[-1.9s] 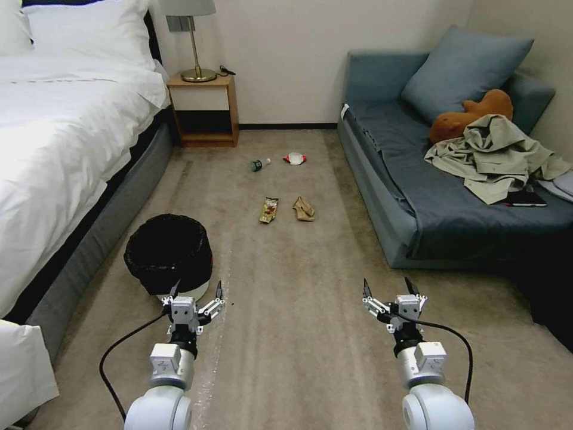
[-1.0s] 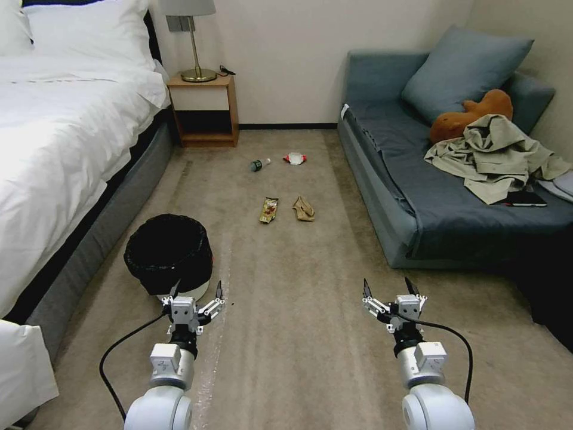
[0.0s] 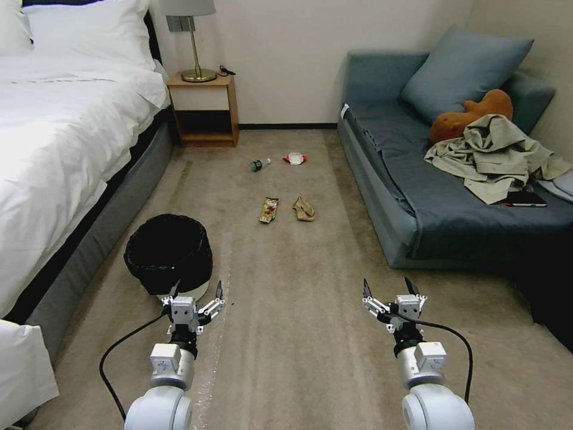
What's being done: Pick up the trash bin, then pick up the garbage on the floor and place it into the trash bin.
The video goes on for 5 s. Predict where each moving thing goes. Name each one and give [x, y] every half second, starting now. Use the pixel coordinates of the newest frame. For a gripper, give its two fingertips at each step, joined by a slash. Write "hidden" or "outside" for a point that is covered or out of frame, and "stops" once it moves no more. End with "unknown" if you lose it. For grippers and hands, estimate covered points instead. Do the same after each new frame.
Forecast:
robot's left gripper: [180, 284]/[221, 285] [180, 284]/[221, 285] [160, 255]/[200, 253] [128, 214]/[167, 208] [94, 221]/[137, 215] [88, 230]/[126, 223] [99, 239]/[135, 230] [92, 235]/[128, 227] [109, 248]/[141, 241] [120, 250]/[150, 243] [127, 255]/[144, 251]
robot's right gripper: [407, 281]/[366, 283] [407, 281]/[366, 283] [408, 285]/[368, 286] [409, 291]/[370, 293] [430, 259]/[390, 258] [422, 267]/[384, 266] [423, 275]/[386, 274] [417, 279]/[381, 277] [416, 281]/[380, 280] [405, 286]/[370, 285] [404, 285]/[369, 285]

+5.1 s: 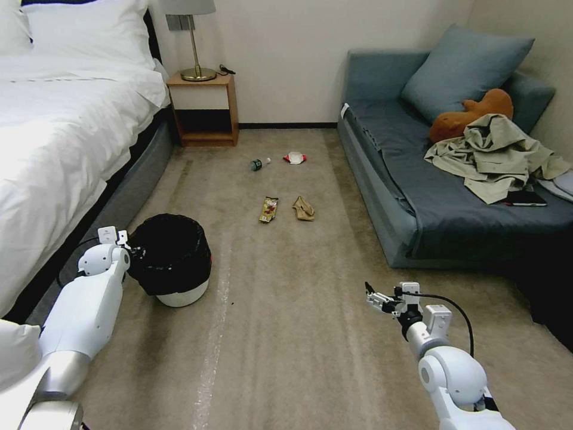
white trash bin with black liner: [168, 260] [167, 260] [155, 263] [144, 267] [136, 272] [142, 273] [146, 278] [145, 279] [146, 278] stops
crumpled brown paper bag: [304, 210] [304, 210] [304, 210] [304, 210] [304, 210] [304, 210] [304, 210] [303, 211] [304, 215] [304, 221] [305, 227]
gold snack wrapper: [269, 210] [269, 210] [269, 210] [269, 210] [269, 210] [269, 210] [269, 210] [268, 212] [268, 215] [268, 221] [267, 228]
robot's left gripper: [127, 256]/[140, 253] [127, 258]/[130, 257] [120, 252]/[122, 252] [99, 252]/[101, 252] [91, 261]/[93, 260] [96, 262]/[98, 262] [100, 266]/[102, 266] [100, 268]/[102, 268] [101, 267]/[103, 266] [104, 266]/[106, 265] [107, 265]/[109, 264]
robot's right gripper: [401, 285]/[367, 285] [398, 287]/[364, 288] [394, 289]/[360, 289] [392, 292]/[358, 292] [386, 291]/[353, 291] [387, 290]/[353, 291] [387, 292]/[354, 294] [385, 293]/[352, 295] [382, 292]/[349, 295] stops

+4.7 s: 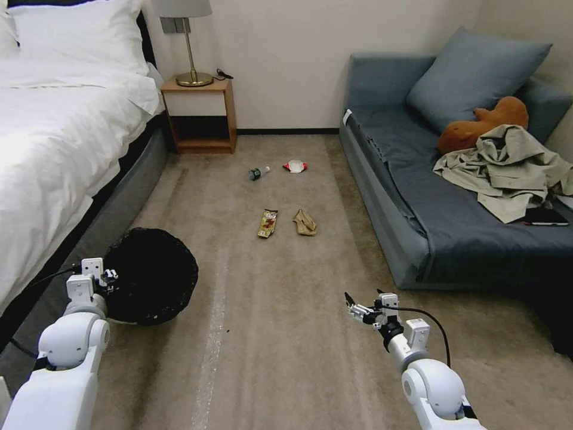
white trash bin with black liner: [149, 276] [150, 277] [151, 279] [150, 279] [149, 283] [146, 286] [146, 288] [145, 288] [142, 291] [137, 296] [140, 304]
crumpled brown paper bag: [304, 223] [305, 230] [306, 237] [308, 253] [310, 271] [312, 288] [313, 308] [314, 333] [316, 358] stops
gold snack wrapper: [268, 224] [267, 231] [267, 238] [266, 253] [266, 271] [264, 288] [263, 308] [261, 335] [259, 360] stops
robot's left gripper: [105, 265]/[107, 265] [107, 263]/[109, 263] [108, 267]/[110, 267] [107, 269]/[109, 269] [104, 270]/[106, 270] [102, 277]/[104, 276] [103, 277]/[105, 277] [103, 278]/[105, 278] [99, 282]/[101, 282] [92, 288]/[94, 287] [92, 295]/[94, 295]
robot's right gripper: [380, 292]/[347, 295] [379, 293]/[347, 297] [379, 296]/[346, 300] [378, 298]/[346, 302] [377, 300]/[344, 304] [373, 303]/[340, 308] [372, 304]/[339, 309] [369, 306]/[337, 311] [362, 306]/[331, 312] [344, 290]/[316, 299] [344, 301]/[320, 315]

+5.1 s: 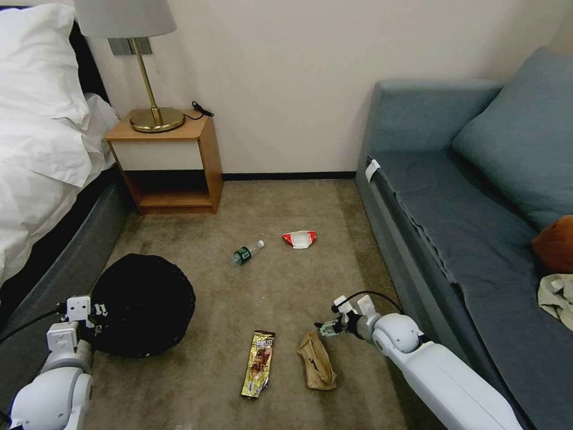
white trash bin with black liner: [141, 305] [150, 304] [156, 303] [160, 304] [164, 304] [168, 304] [172, 304] [175, 302] [175, 301] [172, 300] [169, 299]
crumpled brown paper bag: [317, 362] [317, 362] [318, 360] [319, 356] [300, 330] [276, 300] [252, 270] [217, 274] [192, 283] [179, 297] [166, 311]
robot's left gripper: [94, 296]/[97, 296] [104, 293]/[106, 293] [109, 294]/[111, 294] [115, 294]/[117, 294] [117, 295]/[119, 295] [123, 295]/[125, 295] [128, 292]/[130, 292] [135, 290]/[137, 290] [136, 290]/[138, 290] [138, 290]/[140, 290] [130, 289]/[133, 289]
robot's right gripper: [342, 307]/[318, 321] [334, 329]/[312, 346] [329, 342]/[308, 361] [322, 343]/[312, 352] [320, 330]/[320, 330] [300, 276]/[300, 276] [245, 266]/[244, 266] [200, 267]/[200, 267] [193, 276]/[191, 278] [195, 279]/[178, 298] [215, 250]/[187, 274]

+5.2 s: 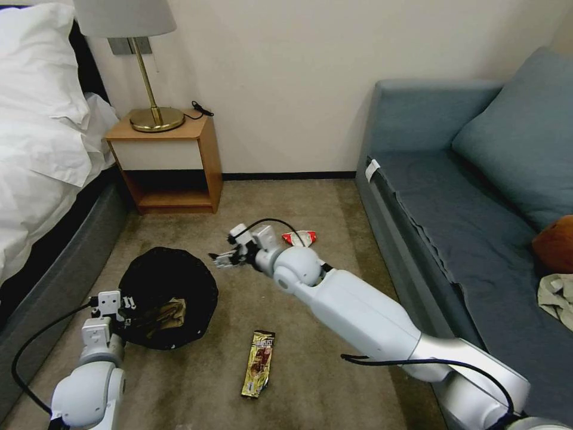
crumpled brown paper bag: [160, 317] [160, 310] [165, 309] [167, 307] [167, 310] [167, 312] [167, 312] stops
gold snack wrapper: [259, 365] [259, 365] [259, 365] [259, 365] [259, 365] [259, 365] [259, 365] [261, 365] [262, 353] [267, 322] [272, 290]
robot's right gripper: [240, 236]/[212, 255] [263, 270]/[237, 286] [265, 307]/[241, 326] [266, 335]/[243, 357] [266, 347]/[243, 371] [264, 356]/[242, 381] [269, 356]/[248, 382] [269, 359]/[253, 377] [263, 364]/[258, 370] [265, 347]/[264, 348] [270, 286]/[269, 287]

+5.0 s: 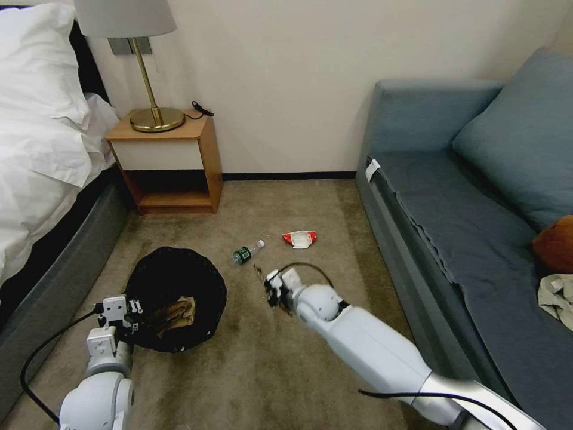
white trash bin with black liner: [176, 299] [177, 301] [179, 302] [180, 302] [179, 302] [175, 301] [171, 299] [167, 302] [163, 305] [159, 309] [157, 312]
crumpled brown paper bag: [170, 315] [172, 317] [173, 317] [175, 317] [173, 318] [169, 318] [166, 317] [162, 320] [159, 323] [156, 327] [153, 330]
gold snack wrapper: [272, 290] [240, 261] [194, 279] [191, 299] [192, 308] [192, 307] [190, 304] [186, 307] [183, 310] [180, 313] [177, 316]
robot's left gripper: [130, 291]/[132, 291] [132, 293]/[134, 293] [135, 293]/[137, 292] [136, 292]/[138, 291] [136, 294]/[138, 293] [124, 291]/[127, 291] [126, 289]/[128, 289] [118, 292]/[120, 292] [115, 297]/[118, 297] [112, 301]/[115, 301] [110, 305]/[112, 305]
robot's right gripper: [270, 286]/[269, 287] [248, 253]/[247, 253] [177, 280]/[176, 281] [190, 293]/[189, 294] [189, 285]/[171, 296] [239, 236]/[209, 245] [309, 239]/[280, 242] [323, 263]/[295, 263] [322, 273]/[294, 274] [321, 277]/[293, 279] [322, 279]/[294, 280]

